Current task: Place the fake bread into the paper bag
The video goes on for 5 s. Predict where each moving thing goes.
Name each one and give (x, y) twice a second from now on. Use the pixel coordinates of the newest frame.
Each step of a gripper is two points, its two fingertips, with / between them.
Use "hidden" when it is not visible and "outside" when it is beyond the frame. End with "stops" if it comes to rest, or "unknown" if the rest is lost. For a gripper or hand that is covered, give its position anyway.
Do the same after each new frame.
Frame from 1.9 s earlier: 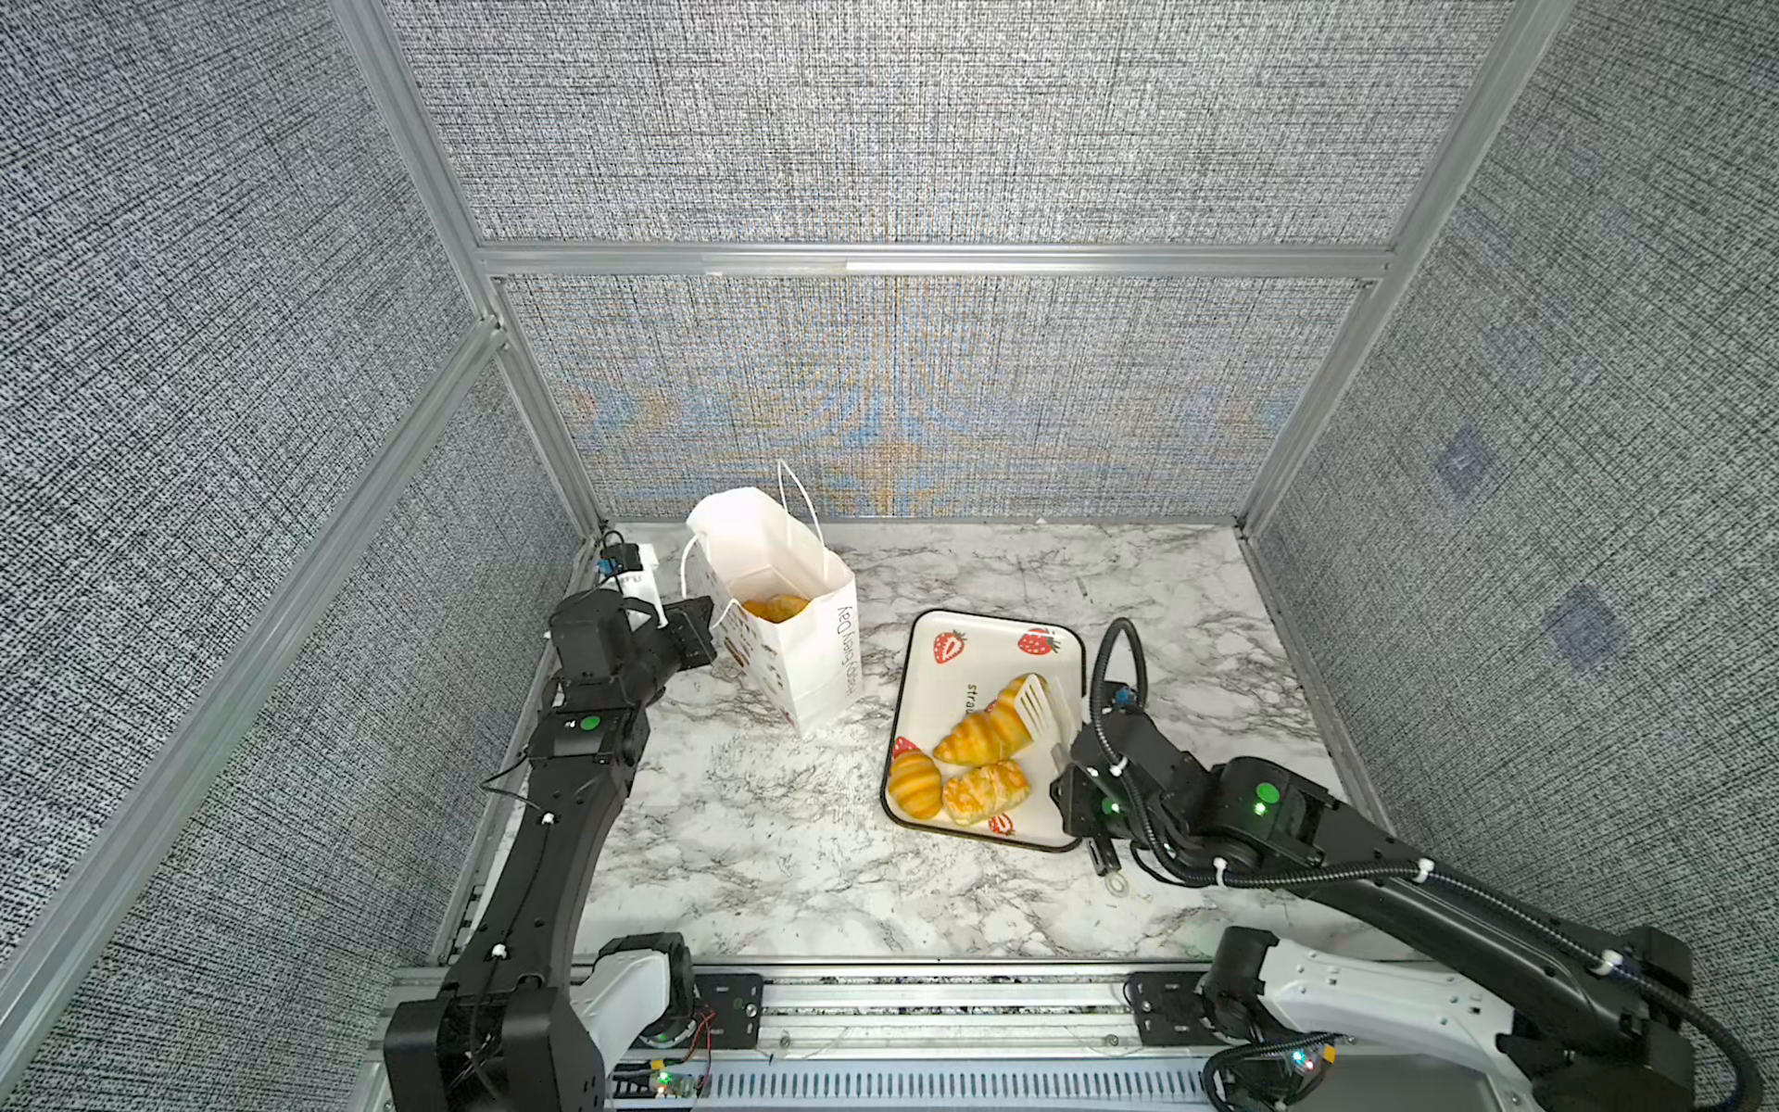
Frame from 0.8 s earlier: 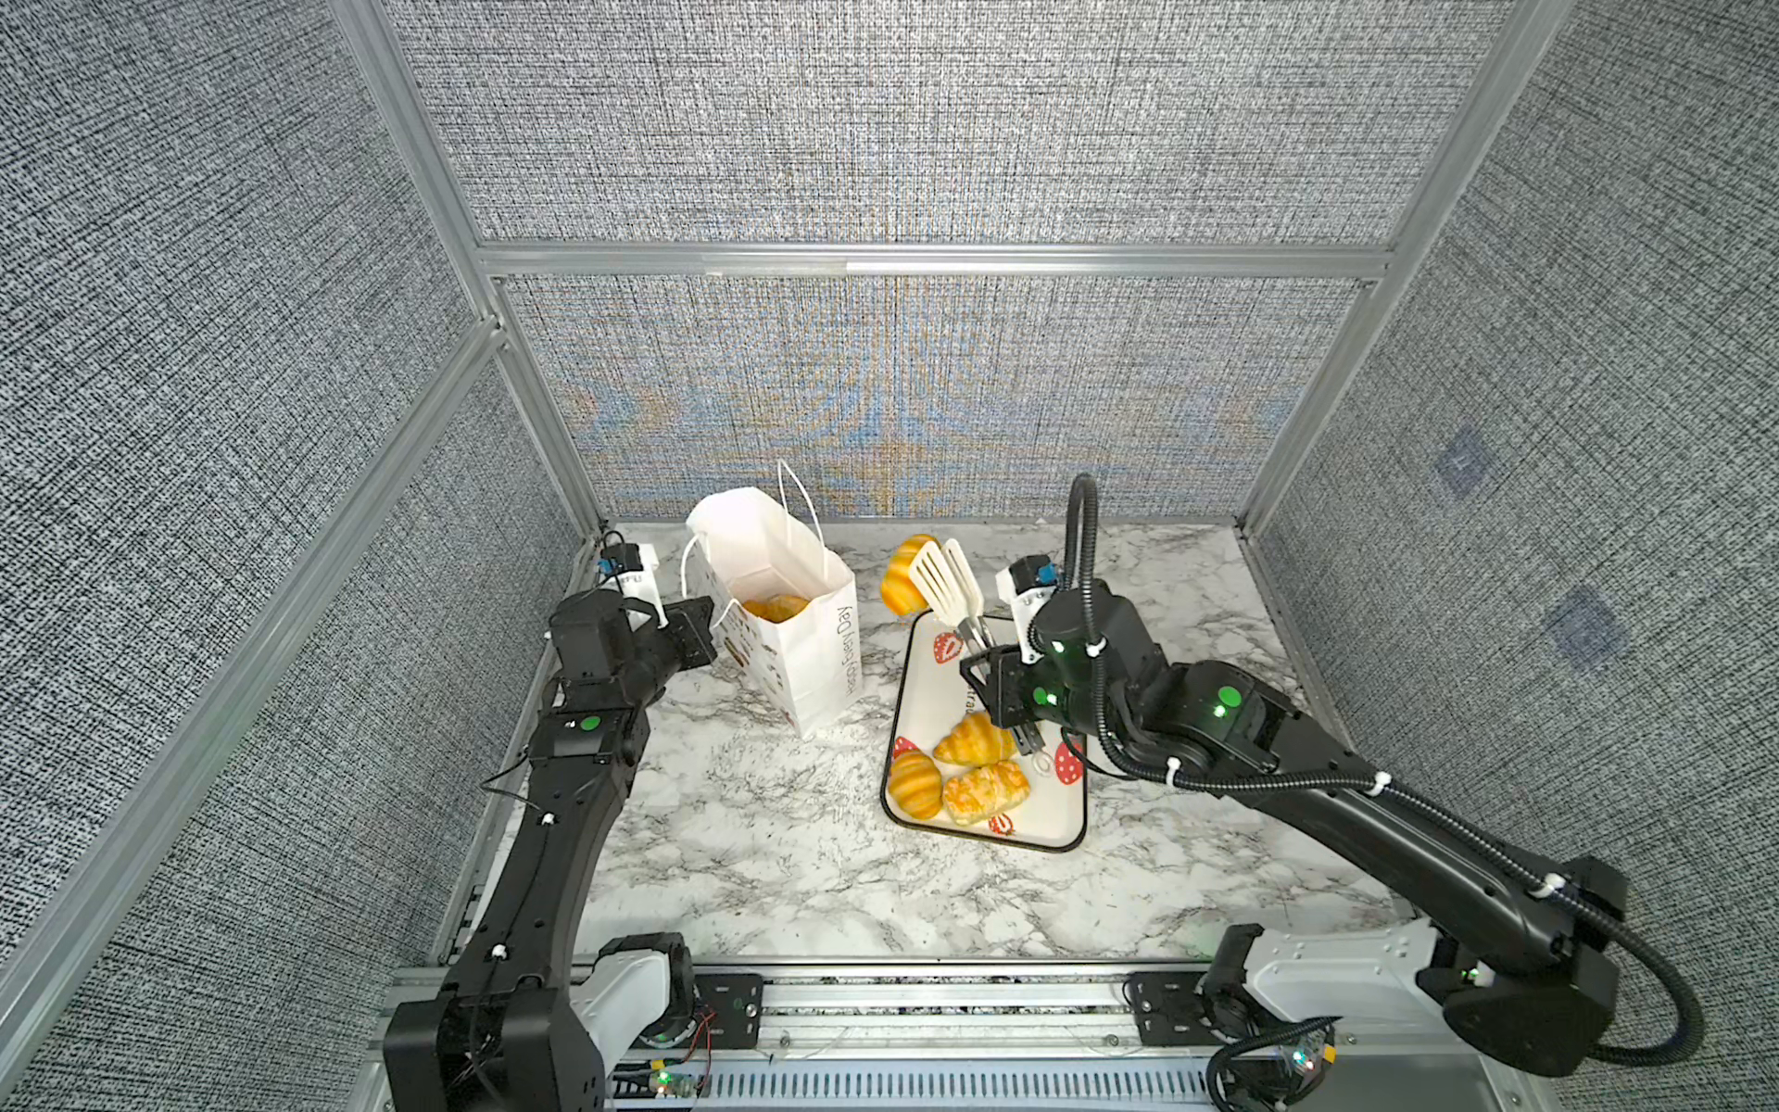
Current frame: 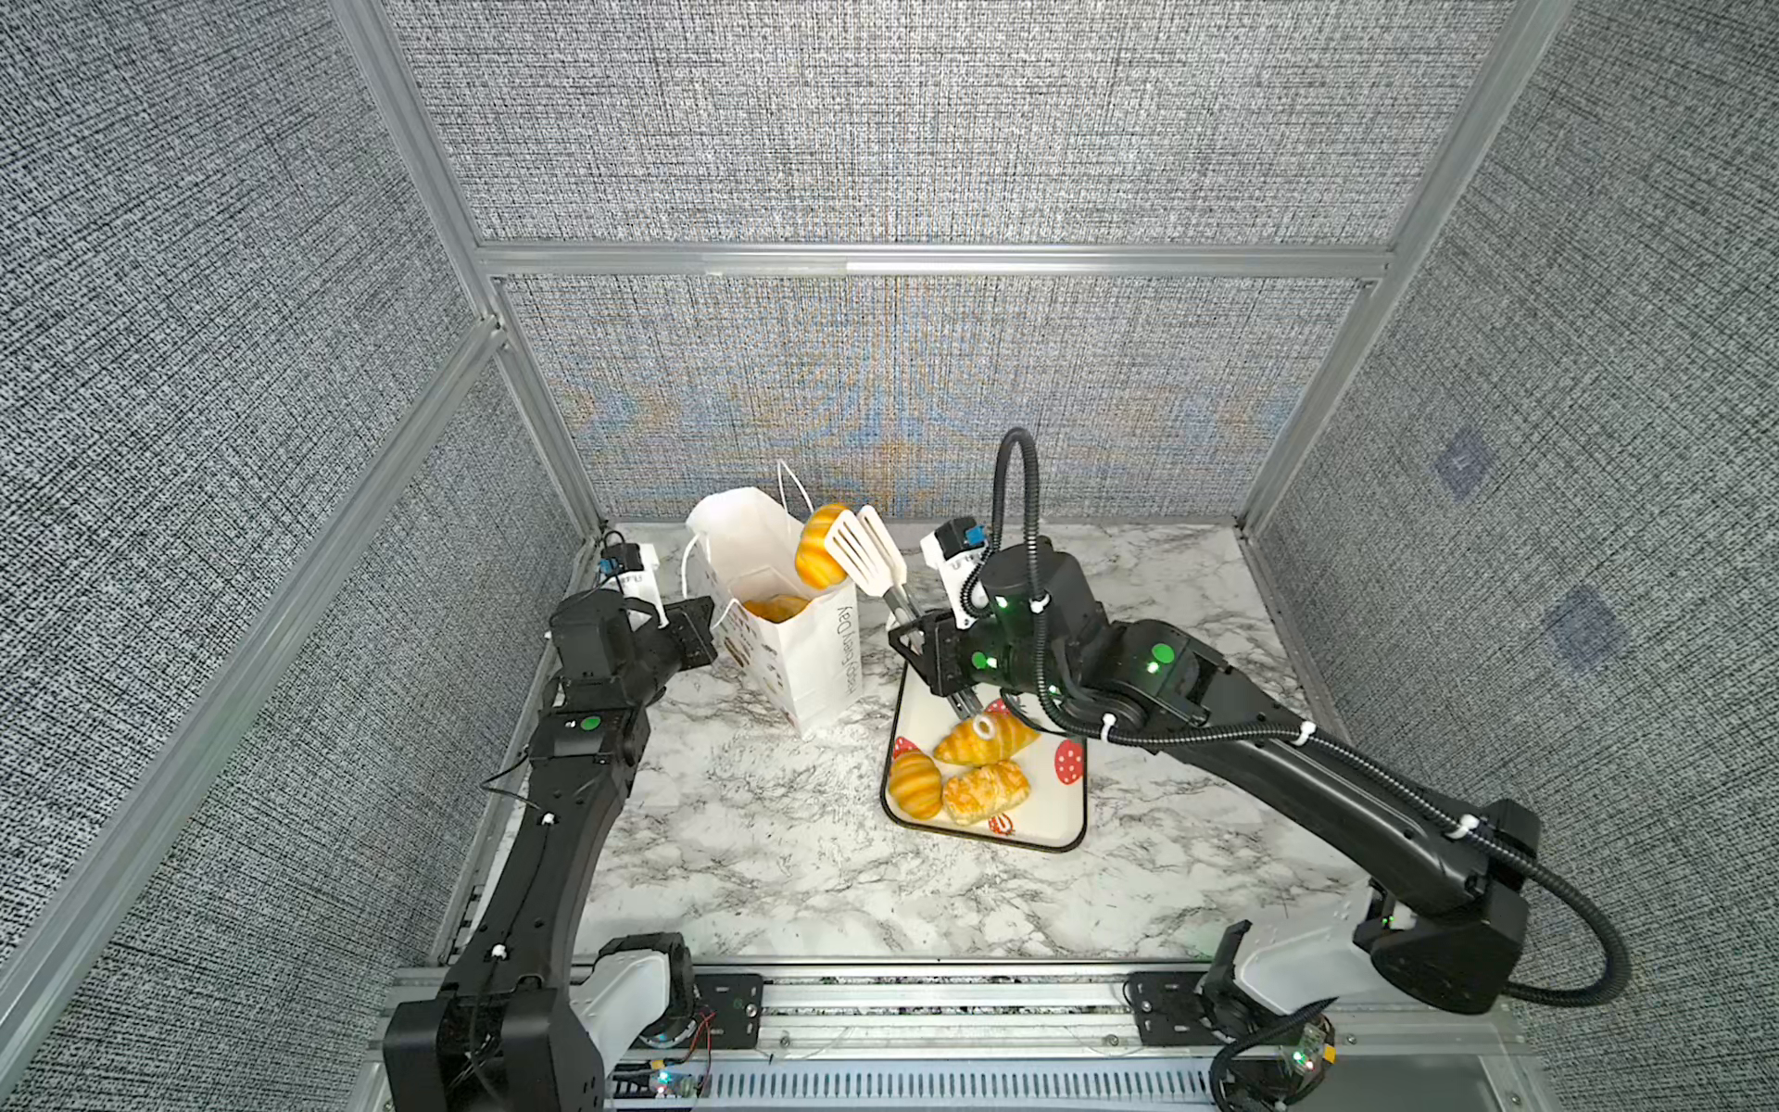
round ribbed bun: (826, 545) (770, 545) (761, 558) (778, 564) (780, 579) (779, 586) (782, 594) (784, 606) (786, 618) stops
robot's right gripper: (893, 635)/(910, 630) (843, 633)/(860, 626) (829, 634)/(845, 628) (839, 636)/(855, 632) (837, 646)/(854, 642) (838, 653)/(860, 648) (837, 654)/(866, 647) (841, 645)/(873, 638) (878, 637)/(910, 630) (945, 657)/(980, 650) (1010, 742)/(1046, 740)

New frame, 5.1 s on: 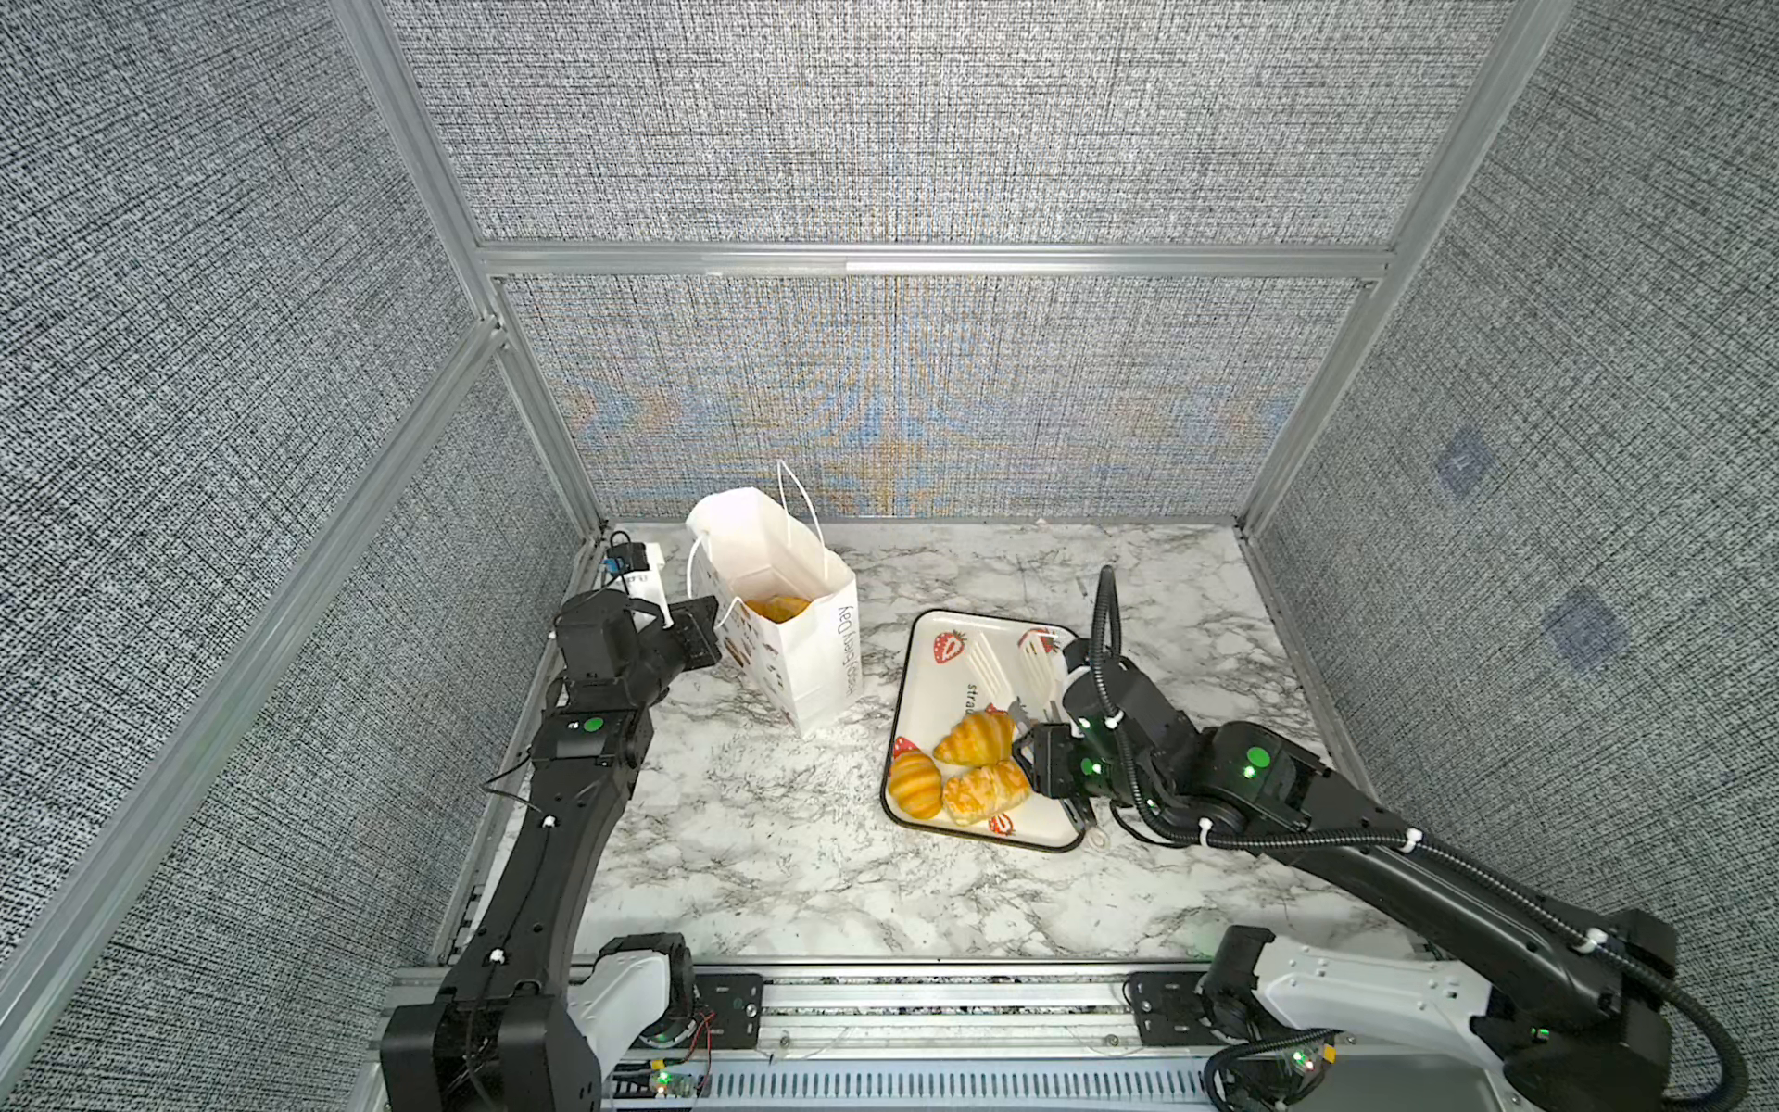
braided bread loaf: (984, 792) (984, 792) (984, 792) (984, 792) (984, 792) (984, 792) (984, 792) (986, 789) (989, 783) (990, 757) (990, 725)
robot's right gripper: (1015, 748)/(1051, 747) (1025, 798)/(1064, 800) (1030, 837)/(1069, 840) (1033, 849)/(1070, 853) (1036, 855)/(1067, 858) (1034, 855)/(1066, 859) (1032, 853)/(1064, 857) (1032, 857)/(1057, 860) (1039, 842)/(1058, 845) (1053, 846)/(1072, 849) (1043, 795)/(1062, 798)

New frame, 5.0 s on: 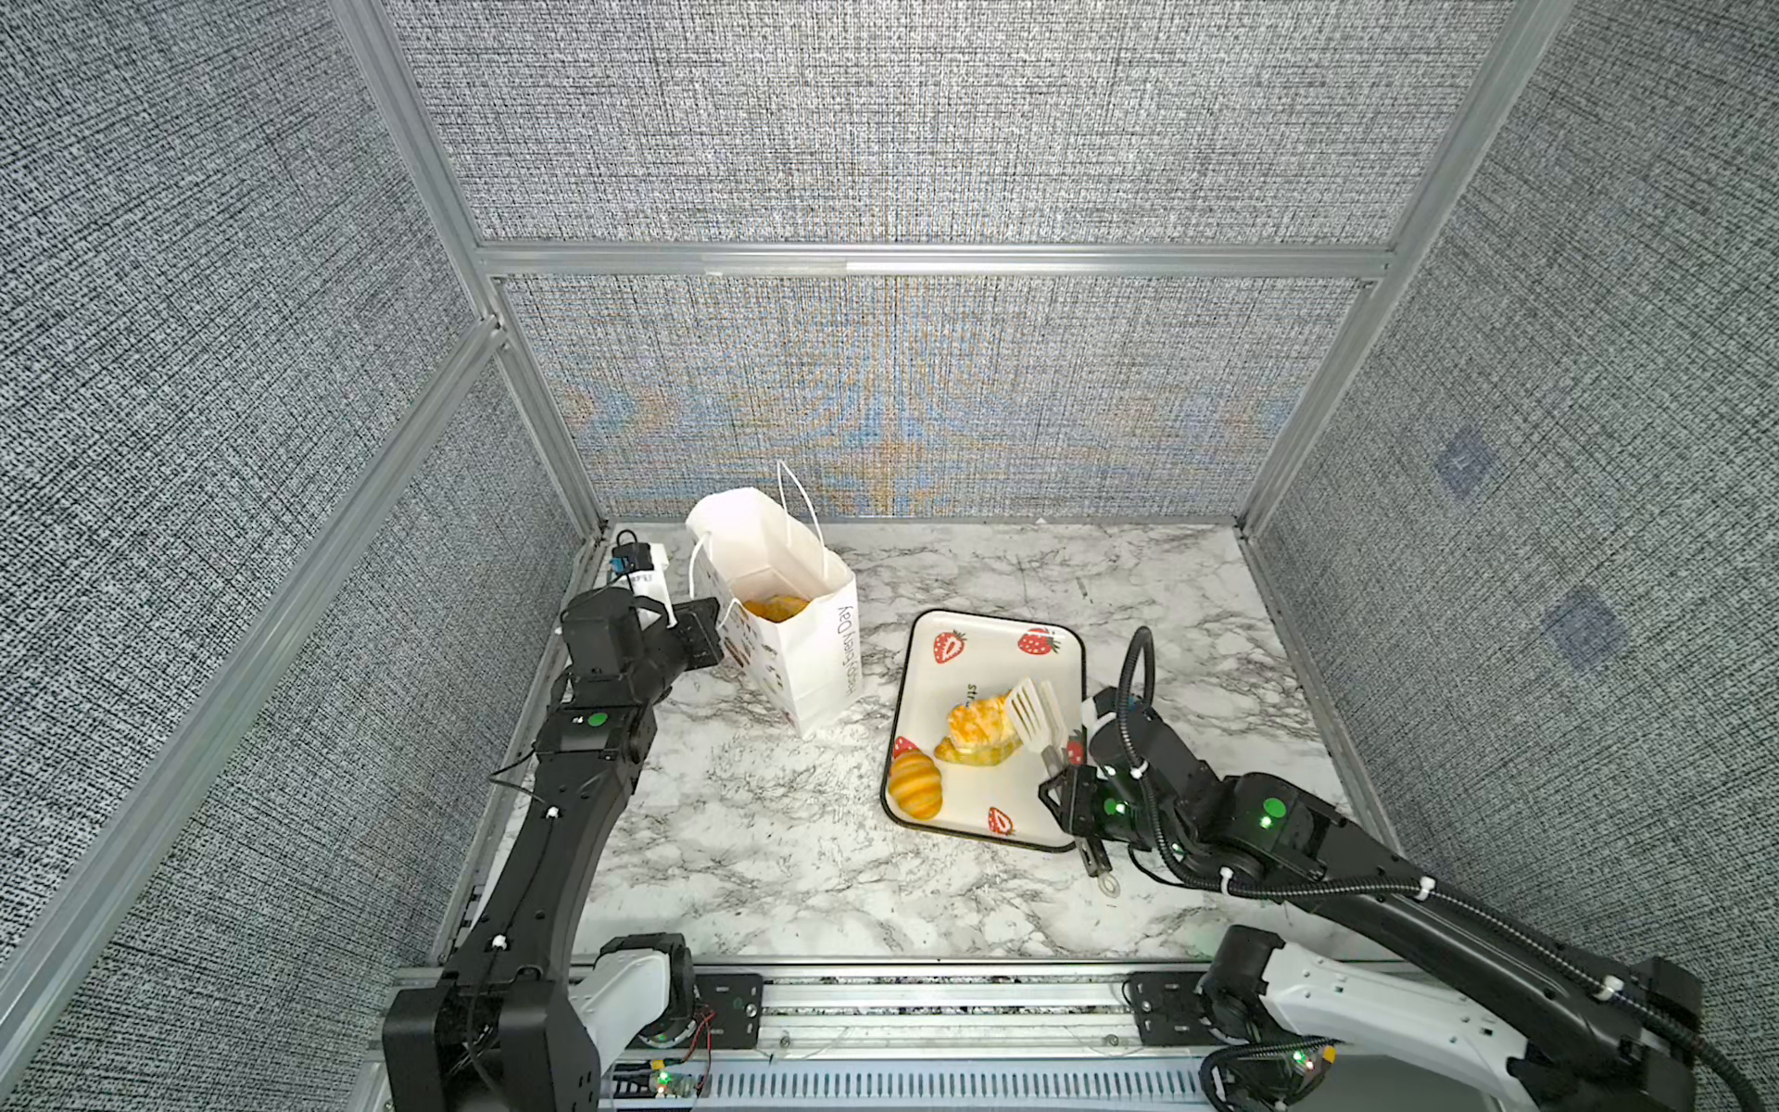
braided bread loaf: (990, 723) (949, 657) (909, 592) (849, 550) (798, 540) (776, 553) (792, 570) (801, 576) (806, 600) hidden hidden
robot's right gripper: (1042, 791)/(1061, 794) (1022, 736)/(1039, 737) (977, 672)/(994, 673) (923, 626)/(939, 625) (874, 611)/(890, 610) (844, 615)/(859, 616) (861, 628)/(875, 630) (868, 630)/(884, 633) (860, 629)/(882, 632) (865, 624)/(888, 626) (929, 665)/(954, 665)

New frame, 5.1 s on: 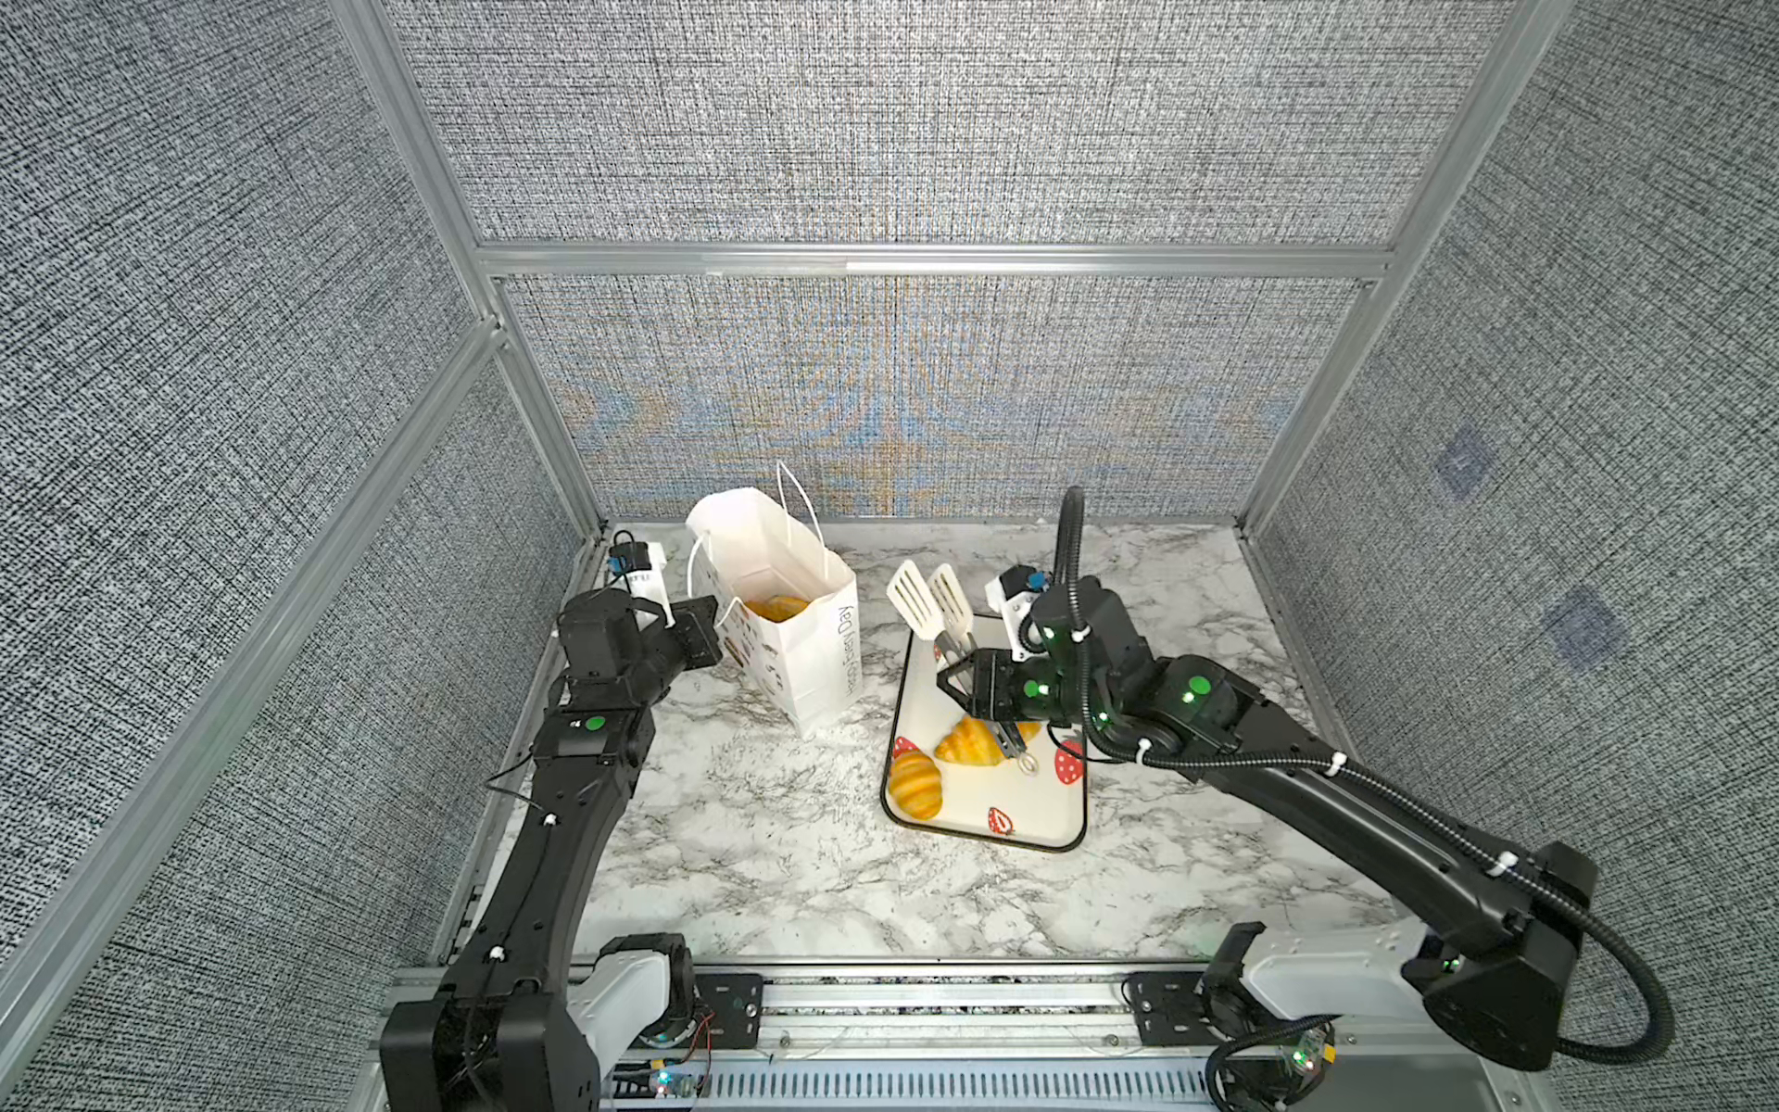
oval striped bread roll: (915, 784) (915, 784) (915, 784) (915, 784) (916, 785) (917, 786) (925, 768) (935, 744) (948, 697) (950, 653) (929, 614)
robot's right gripper: (939, 679)/(965, 680) (965, 744)/(993, 744) (954, 801)/(990, 799) (942, 825)/(979, 821) (939, 836)/(975, 831) (938, 840)/(973, 834) (946, 835)/(971, 832) (961, 811)/(985, 808) (973, 757)/(997, 755) (975, 723)/(999, 722) (955, 687)/(979, 686)

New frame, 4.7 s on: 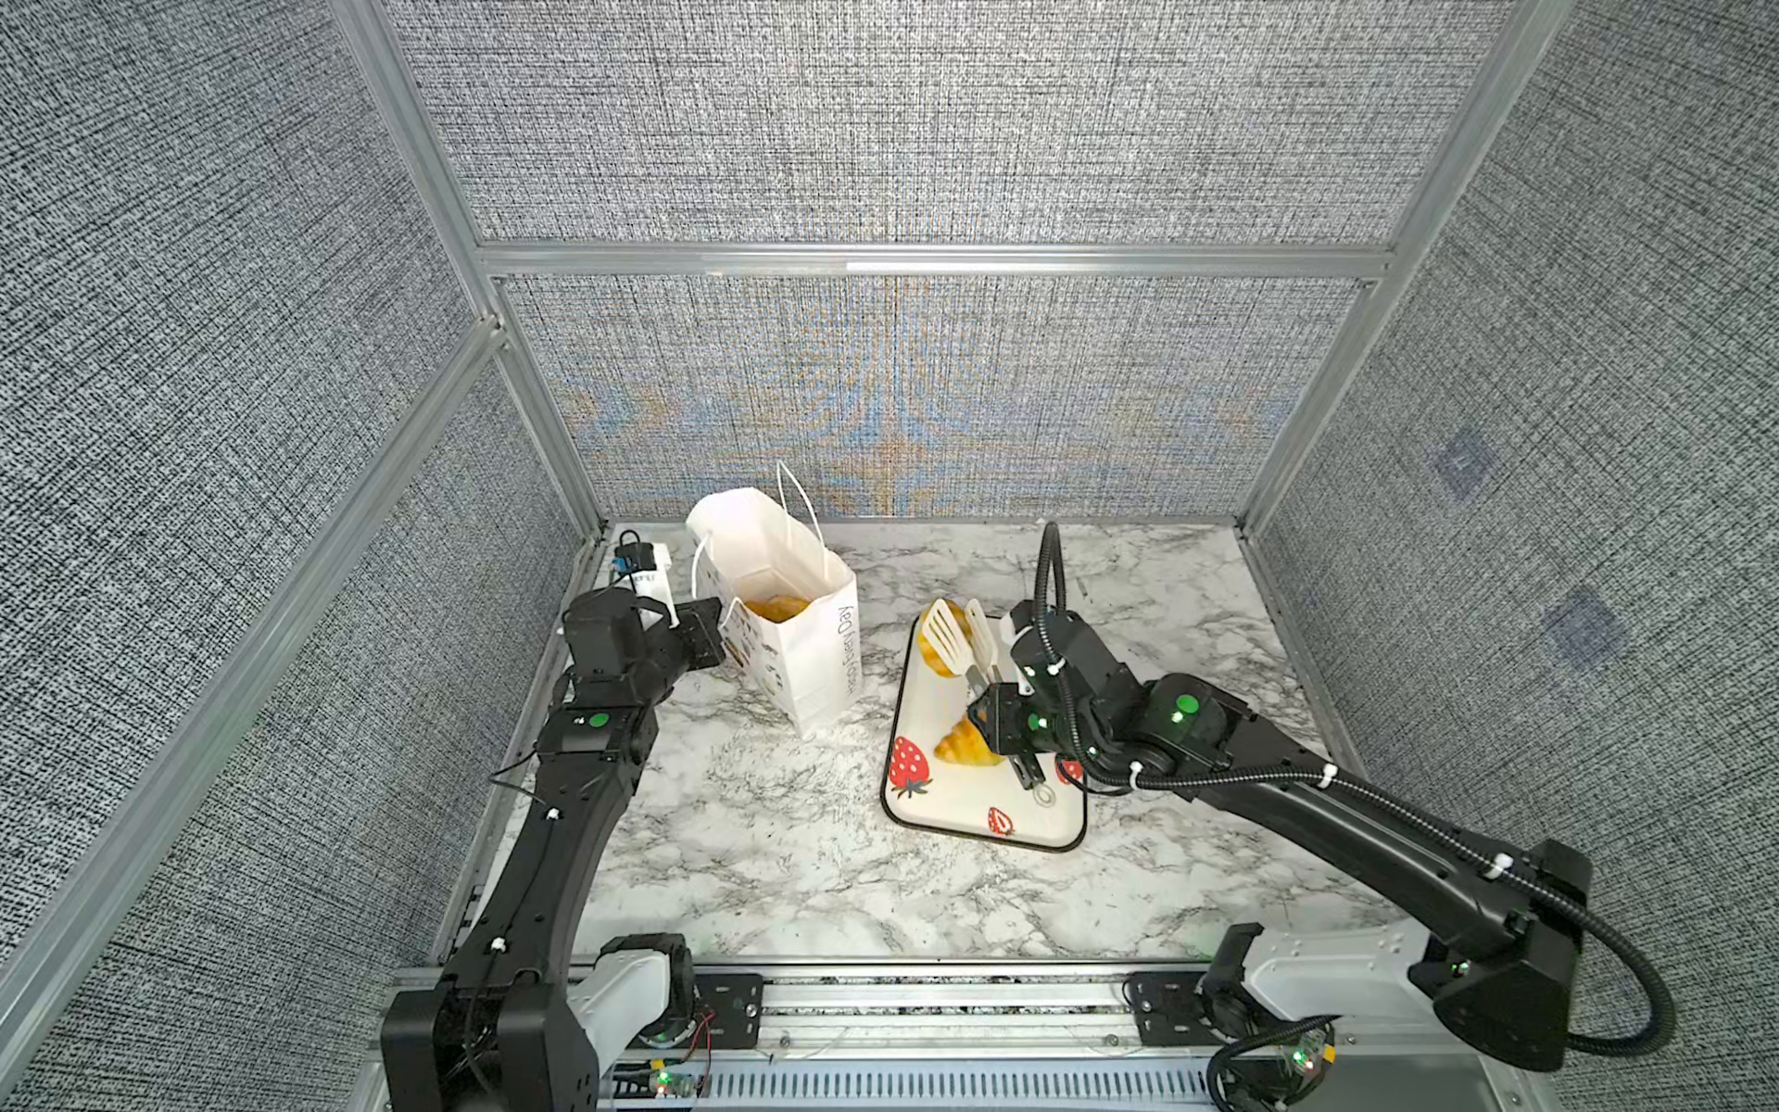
oval striped bread roll: (948, 639) (914, 600) (866, 571) (809, 553) (777, 555) stops
robot's right gripper: (972, 711)/(995, 711) (942, 672)/(965, 670) (901, 648)/(925, 645) (851, 633)/(875, 627) (817, 628)/(840, 622) (821, 628)/(843, 624) (819, 636)/(841, 632) stops

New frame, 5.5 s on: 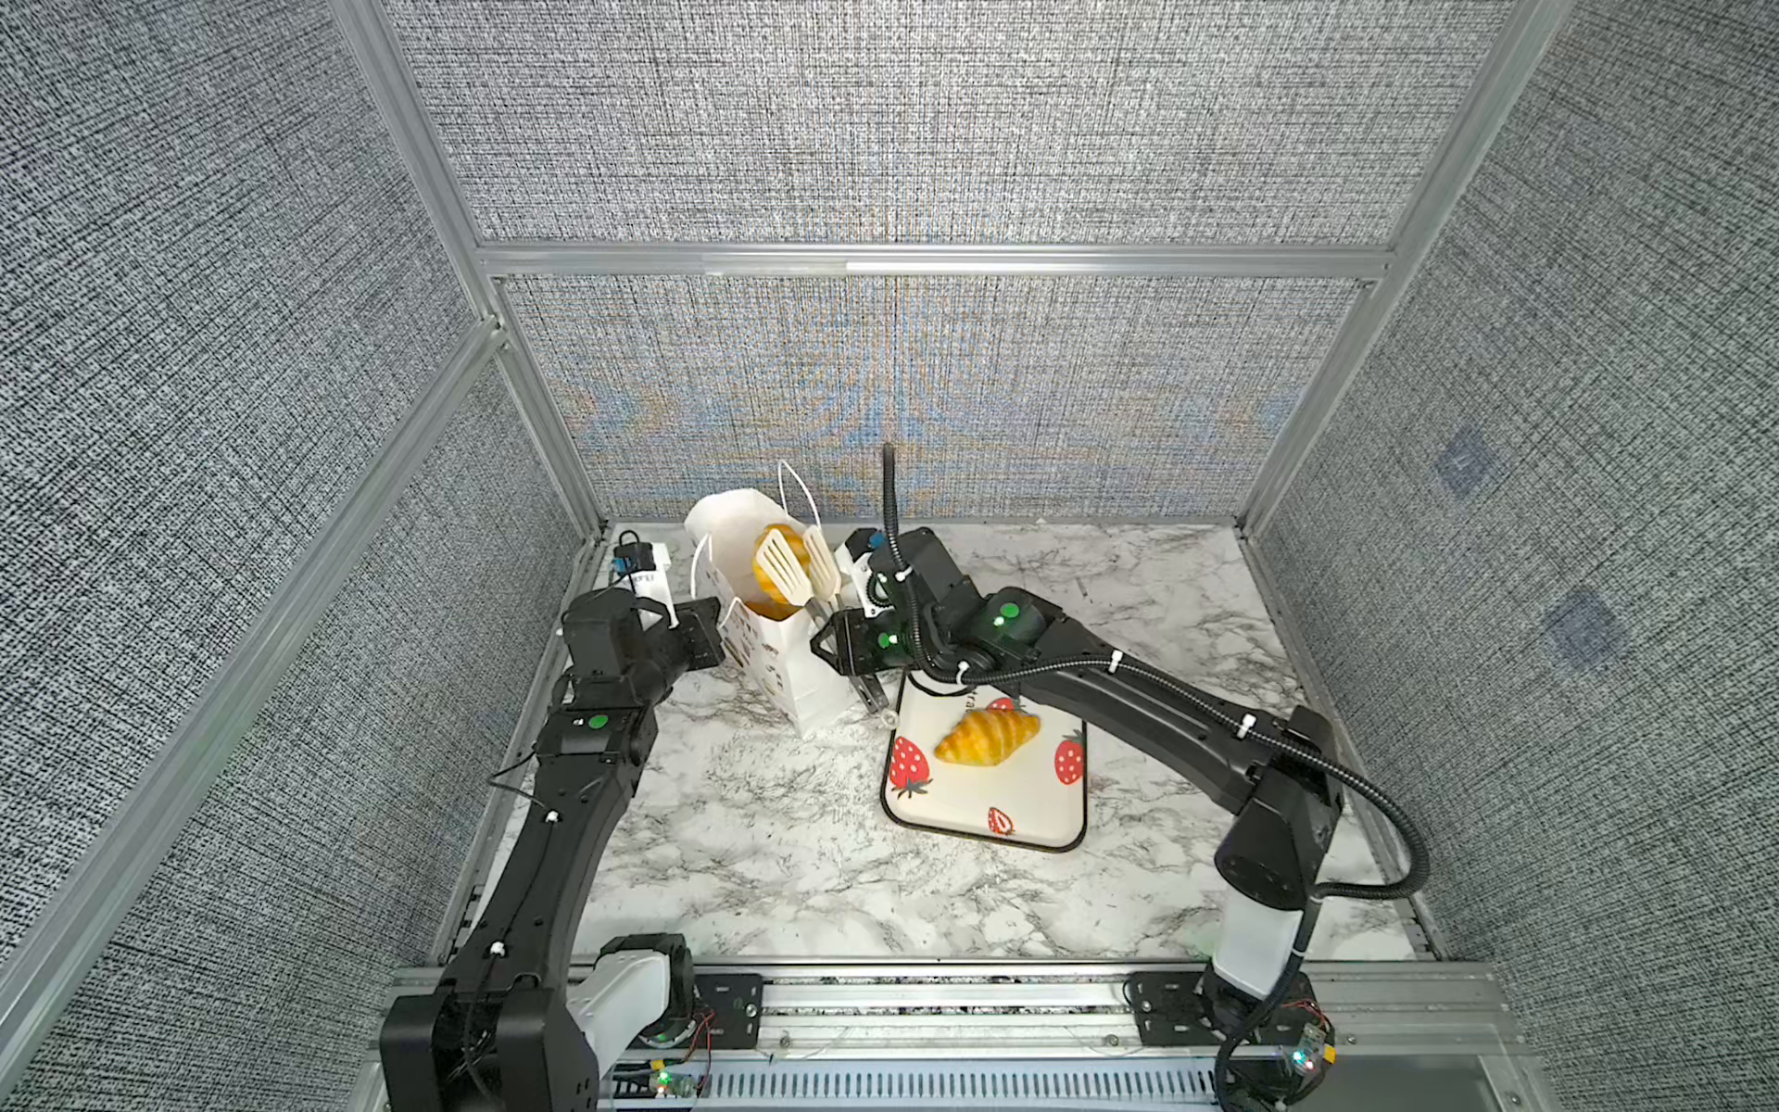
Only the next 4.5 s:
oval striped bread roll: (787, 562) (774, 590) (759, 598) stops
robot's right gripper: (814, 644)/(840, 640) (816, 643)/(849, 637) (840, 634)/(872, 627) (894, 649)/(927, 643) (932, 678)/(966, 673) (958, 723)/(992, 720) (966, 756)/(999, 755) (967, 781)/(1001, 780) (958, 789)/(992, 788) (954, 796)/(988, 795)

